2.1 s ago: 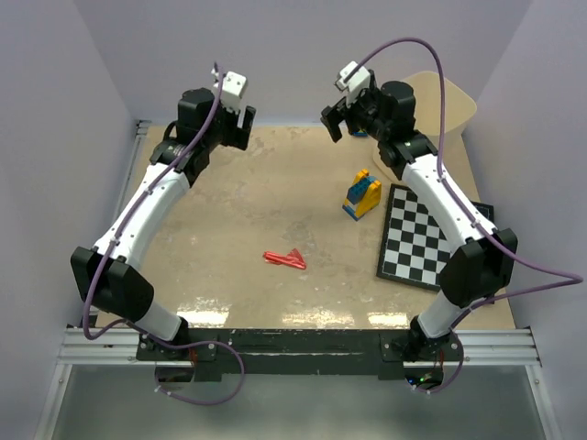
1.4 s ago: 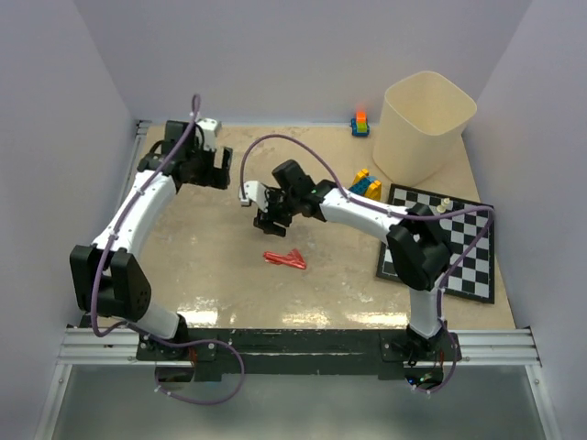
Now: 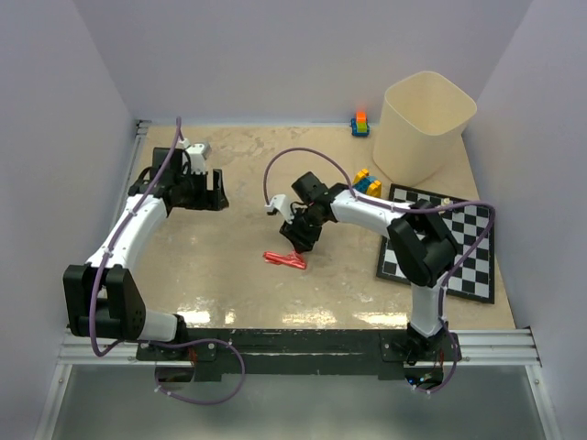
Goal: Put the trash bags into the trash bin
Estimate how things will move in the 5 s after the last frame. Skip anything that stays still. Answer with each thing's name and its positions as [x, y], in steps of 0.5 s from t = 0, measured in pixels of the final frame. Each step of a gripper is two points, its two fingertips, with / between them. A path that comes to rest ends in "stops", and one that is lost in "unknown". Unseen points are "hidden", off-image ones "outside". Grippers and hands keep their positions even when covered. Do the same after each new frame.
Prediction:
red plastic trash bag: [286, 258] [286, 258] [284, 258] [277, 239] [269, 208] [266, 209] [266, 216] [265, 217] [213, 199] [191, 197] [196, 231]
red trash bag roll: [284, 260] [284, 261] [282, 261] [279, 248] [276, 226] [279, 219] [281, 219] [281, 219] [212, 211] [183, 211] [205, 234]
robot's left gripper: [204, 202]/[227, 204] [206, 205]/[229, 206] [204, 210]/[227, 211] [213, 231]/[234, 231] [218, 220]/[236, 221] [218, 201]/[228, 194] [224, 214]/[231, 196] [234, 208]/[234, 208] [209, 178]/[209, 178] [201, 169]/[201, 169] [185, 214]/[185, 214]
robot's right gripper: [298, 251]/[301, 241] [294, 257]/[297, 248] [292, 259]/[292, 258] [266, 206]/[266, 206] [265, 187]/[265, 187] [246, 194]/[246, 194] [234, 208]/[234, 208] [232, 216]/[232, 206] [265, 184]/[278, 172] [262, 196]/[277, 185] [252, 170]/[264, 153]

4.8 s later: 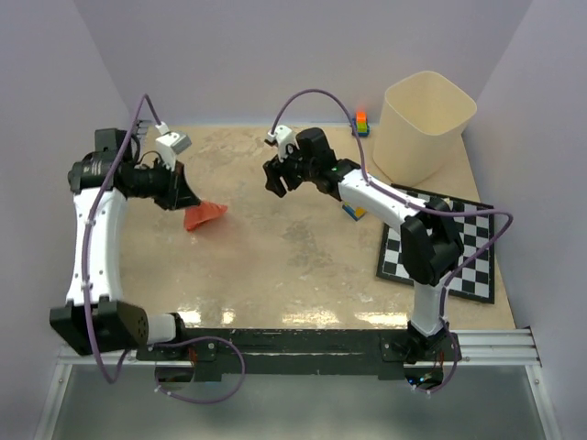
red plastic trash bag: [203, 214] [189, 251] [182, 277] [186, 277] [205, 255] [222, 216] [205, 197] [199, 223] [197, 253] [202, 249] [214, 236]
red trash bag roll: [204, 220] [206, 251] [209, 269] [215, 264] [240, 241] [264, 217] [244, 222] [243, 224] [242, 226] [245, 221] [255, 199]
robot's left gripper: [200, 201]/[200, 201] [162, 246]/[162, 246] [132, 267]/[132, 267] [135, 269]/[135, 269] [174, 242]/[174, 242] [187, 182]/[187, 182] [176, 151]/[176, 151] [152, 219]/[152, 219] [139, 265]/[139, 265] [145, 260]/[145, 260] [149, 258]/[149, 258]
robot's right gripper: [267, 187]/[280, 173] [219, 216]/[228, 196] [208, 273]/[214, 252] [203, 270]/[206, 261] [254, 220]/[259, 216] [266, 228]/[280, 218] [251, 215]/[265, 205] [233, 226]/[247, 214] [238, 226]/[252, 215] [242, 220]/[242, 220] [259, 175]/[259, 174]

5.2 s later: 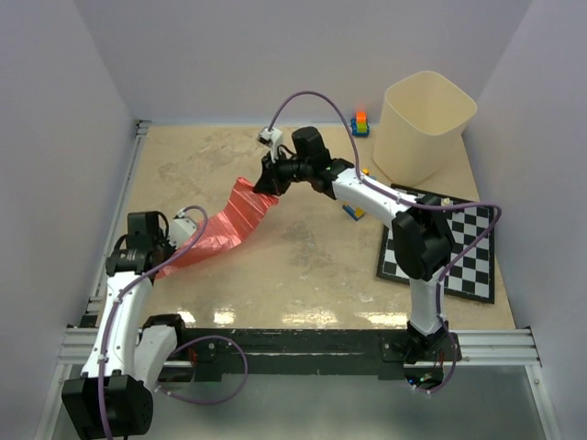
red plastic trash bag: [220, 230] [213, 209] [188, 222] [166, 239] [168, 257] [167, 259] [168, 259] [169, 259] [185, 245] [212, 214] [234, 190]
red trash bag roll: [260, 189] [267, 220] [230, 241] [218, 240] [213, 244] [209, 247] [210, 246] [209, 244] [222, 222] [247, 180] [267, 150]
robot's left gripper: [147, 257]/[147, 257] [152, 186]/[152, 186] [143, 194]/[143, 194] [74, 210]/[74, 210] [83, 231]/[83, 231] [86, 236]/[86, 236] [87, 236]/[87, 236] [88, 236]/[88, 236] [109, 228]/[126, 240] [175, 163]/[199, 180] [233, 133]/[250, 154]
robot's right gripper: [255, 189]/[255, 189] [275, 215]/[284, 210] [258, 209]/[269, 202] [223, 241]/[234, 231] [207, 258]/[217, 247] [204, 248]/[213, 240] [203, 243]/[208, 237] [201, 238]/[206, 234] [215, 231]/[215, 231] [262, 135]/[262, 135] [260, 146]/[260, 146]

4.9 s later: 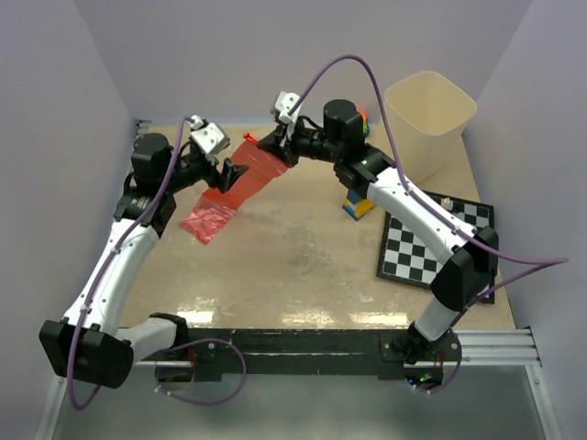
red plastic trash bag: [233, 190] [235, 189] [236, 189] [237, 188] [237, 188] [235, 193] [234, 200] [241, 206] [244, 209] [247, 211] [251, 213]
red trash bag roll: [266, 149] [270, 152] [272, 154] [276, 151] [275, 153] [274, 160] [275, 166] [306, 153] [308, 154] stops
robot's left gripper: [229, 144]/[247, 166] [242, 129]/[254, 146] [247, 134]/[260, 154] [259, 145]/[263, 153] [262, 149]/[262, 149] [264, 158]/[264, 158] [261, 171]/[261, 171] [262, 190]/[262, 190] [234, 193]/[234, 193] [237, 183]/[237, 183] [250, 133]/[250, 133]
robot's right gripper: [258, 144]/[258, 144] [261, 147]/[261, 146] [262, 148]/[263, 147] [266, 144]/[266, 144] [267, 144]/[268, 143] [262, 147]/[262, 146] [263, 152]/[263, 152] [304, 142]/[304, 142] [315, 144]/[315, 144] [304, 150]/[327, 144] [302, 152]/[325, 132]

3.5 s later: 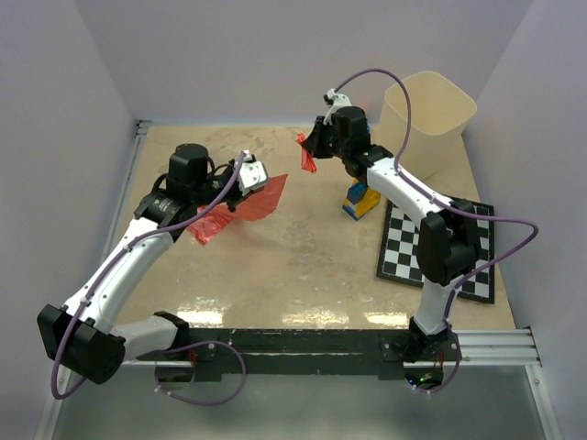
red plastic trash bag: [240, 206] [244, 208] [247, 211] [250, 213] [254, 215] [257, 217] [261, 219] [264, 221] [267, 224] [271, 226] [274, 228]
red trash bag roll: [306, 153] [308, 154] [309, 155] [310, 157] [312, 158] [313, 159] [315, 160] [316, 162] [317, 163] stops
robot's left gripper: [263, 187]/[263, 187] [237, 194]/[237, 194] [235, 186]/[235, 186] [251, 145]/[251, 145] [231, 60]/[231, 60] [217, 25]/[217, 25] [220, 24]/[220, 24] [214, 25]/[214, 25] [189, 146]/[216, 166] [238, 175]/[253, 207] [271, 215]/[269, 238]
robot's right gripper: [303, 144]/[304, 144] [312, 136]/[312, 136] [306, 155]/[328, 149] [302, 141]/[326, 122] [289, 179]/[306, 150] [261, 149]/[275, 118] [247, 183]/[250, 153] [255, 186]/[255, 186] [275, 191]/[275, 191] [277, 206]/[277, 206] [284, 204]/[284, 204]

